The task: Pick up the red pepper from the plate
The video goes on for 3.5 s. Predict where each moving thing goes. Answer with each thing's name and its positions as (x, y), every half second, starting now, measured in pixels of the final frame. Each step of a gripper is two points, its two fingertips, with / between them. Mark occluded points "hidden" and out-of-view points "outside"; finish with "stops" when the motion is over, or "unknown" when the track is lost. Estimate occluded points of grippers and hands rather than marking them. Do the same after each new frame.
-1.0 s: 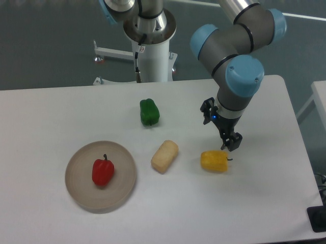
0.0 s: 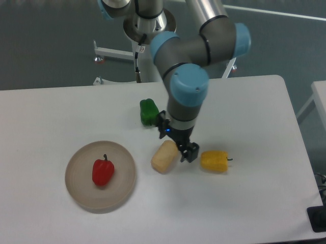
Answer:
red pepper: (103, 172) (103, 172) (103, 172) (103, 173) (109, 172) (121, 166) (170, 140) (205, 131)
gripper: (184, 159)/(164, 138) (147, 168)/(125, 149) (124, 171)/(99, 157) (117, 179)/(92, 168) (109, 174)/(99, 169) (118, 170)/(108, 165) (170, 141)/(161, 134) (213, 136)/(207, 129)

